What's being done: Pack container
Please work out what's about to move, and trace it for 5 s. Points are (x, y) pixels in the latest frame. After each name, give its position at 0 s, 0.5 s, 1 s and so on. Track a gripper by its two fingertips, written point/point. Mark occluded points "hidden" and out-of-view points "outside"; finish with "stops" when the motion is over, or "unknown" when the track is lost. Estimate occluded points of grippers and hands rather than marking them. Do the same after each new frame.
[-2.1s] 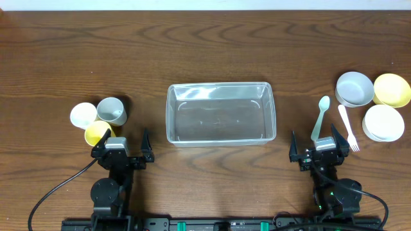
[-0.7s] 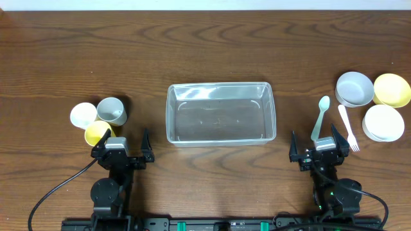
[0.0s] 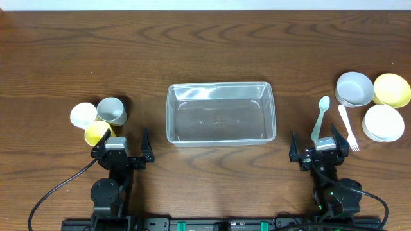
robot's left gripper: (111, 131)/(144, 130) (111, 131)/(144, 130) (111, 131)/(144, 130) (111, 131)/(144, 130) (106, 133)/(140, 129) (96, 126)/(133, 118) (100, 120)/(137, 113) (97, 108)/(129, 97) (104, 115)/(133, 105) (109, 110)/(133, 102) (112, 110)/(133, 102)
robot's right gripper: (293, 132)/(329, 125) (293, 132)/(329, 125) (293, 131)/(329, 126) (293, 130)/(328, 127) (294, 133)/(328, 132) (296, 126)/(332, 127) (296, 119)/(332, 120) (297, 124)/(333, 124) stops

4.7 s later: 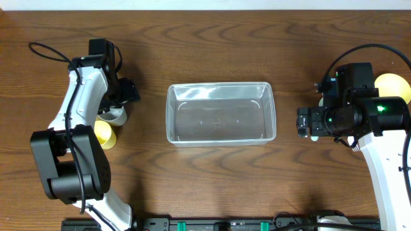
gray cup: (112, 111) (112, 111) (112, 111) (113, 111) (114, 110) hidden (184, 104) (177, 105) stops
robot's left gripper: (110, 109)/(133, 100) (114, 110)/(131, 104) (120, 108)/(126, 106) (122, 107)/(123, 107) (140, 90)/(141, 90) (195, 103)/(195, 103) (195, 104)/(196, 104) (188, 106)/(190, 106) (172, 95)/(193, 99) (88, 109)/(116, 97) (95, 138)/(119, 124)

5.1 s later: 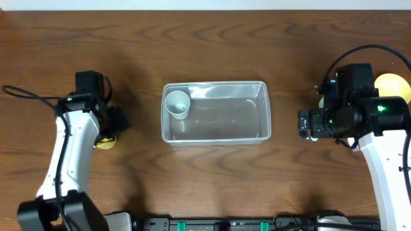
yellow cup: (100, 135) (101, 138) (103, 142) (114, 126) (157, 118) (174, 123) (179, 127) stops
robot's left gripper: (98, 141)/(122, 127) (107, 144)/(124, 135) (115, 140)/(116, 140) (130, 121)/(131, 121) (177, 114)/(178, 114) (188, 125)/(189, 125) (181, 129)/(193, 131) (173, 117)/(192, 120) (81, 96)/(107, 85) (84, 114)/(105, 102) (99, 121)/(106, 117)

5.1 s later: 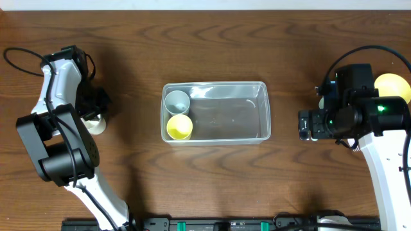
white cup: (91, 121) (91, 121) hidden hidden hidden (198, 98) stops
robot's left gripper: (101, 121)/(104, 119) (105, 108)/(106, 107) (185, 85)/(185, 85) (212, 100)/(213, 100) (212, 103)/(212, 103) (199, 96)/(212, 100) (192, 95)/(212, 100) (105, 74)/(134, 68) (108, 106)/(131, 96) (115, 116)/(138, 108) (115, 116)/(138, 108)
robot's right gripper: (300, 127)/(336, 127) (301, 124)/(337, 124) (308, 120)/(345, 123) (308, 121)/(345, 123) (308, 121)/(345, 124) (308, 121)/(345, 124) (308, 122)/(345, 124) (316, 90)/(353, 95) (332, 76)/(368, 81) (324, 89)/(351, 93) (329, 93)/(340, 95)

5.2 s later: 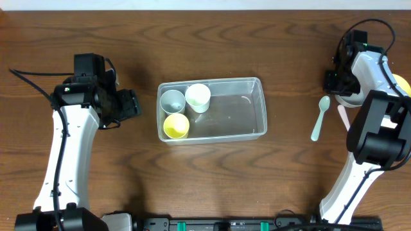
gray bowl: (353, 90) hidden hidden hidden (244, 94) (240, 103) (235, 105) stops
robot's right gripper: (332, 93)/(338, 94) (337, 89)/(337, 89) (295, 59)/(295, 59) (235, 89)/(235, 89) (229, 104)/(229, 104) (225, 107)/(229, 103) (225, 106)/(232, 101) (312, 62)/(336, 68) (377, 95)/(400, 112) (363, 112)/(384, 128) (359, 120)/(372, 129)

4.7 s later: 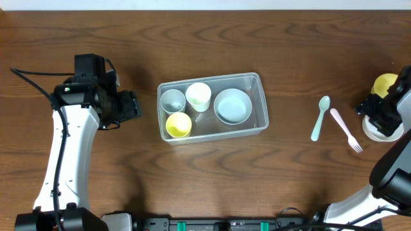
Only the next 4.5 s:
white bowl: (383, 123) (382, 124) (374, 116) (367, 107) hidden (233, 105) stops
robot's right gripper: (360, 113)/(380, 129) (361, 121)/(369, 127) (366, 124)/(366, 124) (348, 90)/(348, 90) (242, 91)/(242, 91) (223, 111)/(225, 108) (230, 105)/(242, 94) (366, 51)/(394, 58) (364, 71)/(389, 78) (368, 84)/(391, 92)

